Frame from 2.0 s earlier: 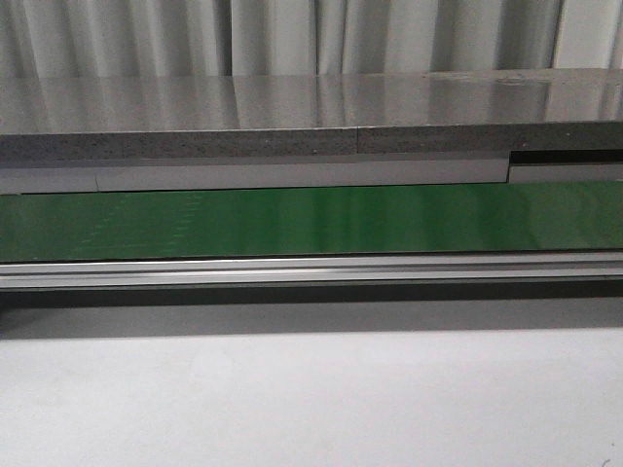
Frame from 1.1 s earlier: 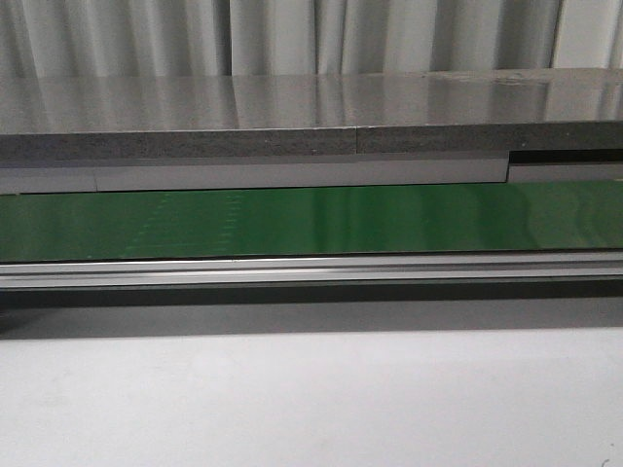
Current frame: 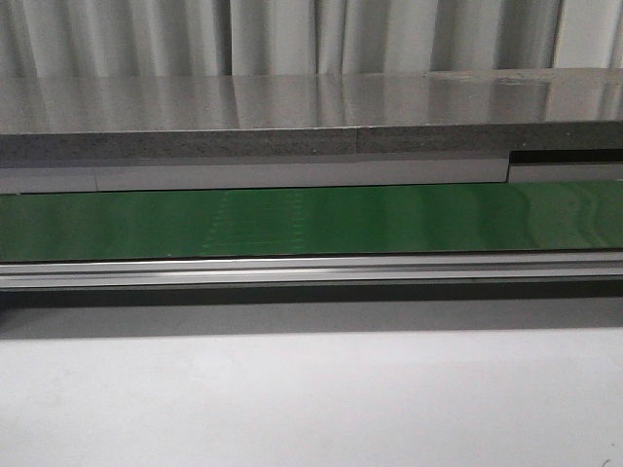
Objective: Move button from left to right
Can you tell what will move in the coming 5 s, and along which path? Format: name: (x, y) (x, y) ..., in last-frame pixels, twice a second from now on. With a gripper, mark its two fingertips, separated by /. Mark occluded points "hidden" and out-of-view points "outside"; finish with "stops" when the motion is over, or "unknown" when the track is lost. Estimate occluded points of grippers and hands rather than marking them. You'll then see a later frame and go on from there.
robot's left gripper: outside outside outside outside outside outside outside outside outside outside outside/(1, 232)

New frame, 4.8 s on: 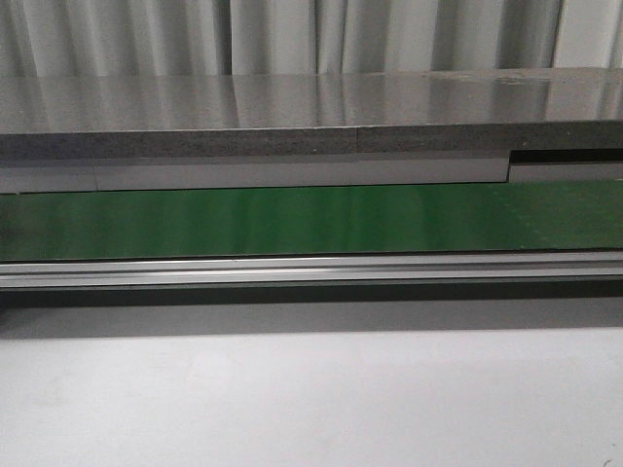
black push button with yellow cap: hidden hidden (4, 192) (14, 200) (41, 203) (71, 203) (101, 203) (135, 202) (172, 201) (208, 200) (242, 199)
robot's left gripper: outside/(1, 231) outside/(7, 234) outside/(27, 217) outside outside outside outside outside stops

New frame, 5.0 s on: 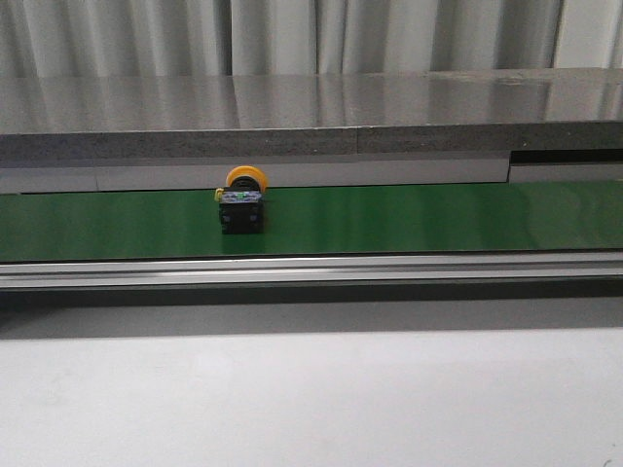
black push button with yellow cap: (242, 199) (275, 199) (308, 199) (341, 198) (375, 197) (409, 197) (444, 197) (492, 170) (549, 126) (606, 83) hidden
robot's right gripper: outside outside outside outside (514, 98)/(586, 108) (420, 167)/(481, 168) (418, 180)/(477, 180) (432, 218)/(473, 215) (448, 224)/(487, 218) (572, 109)/(616, 103) outside

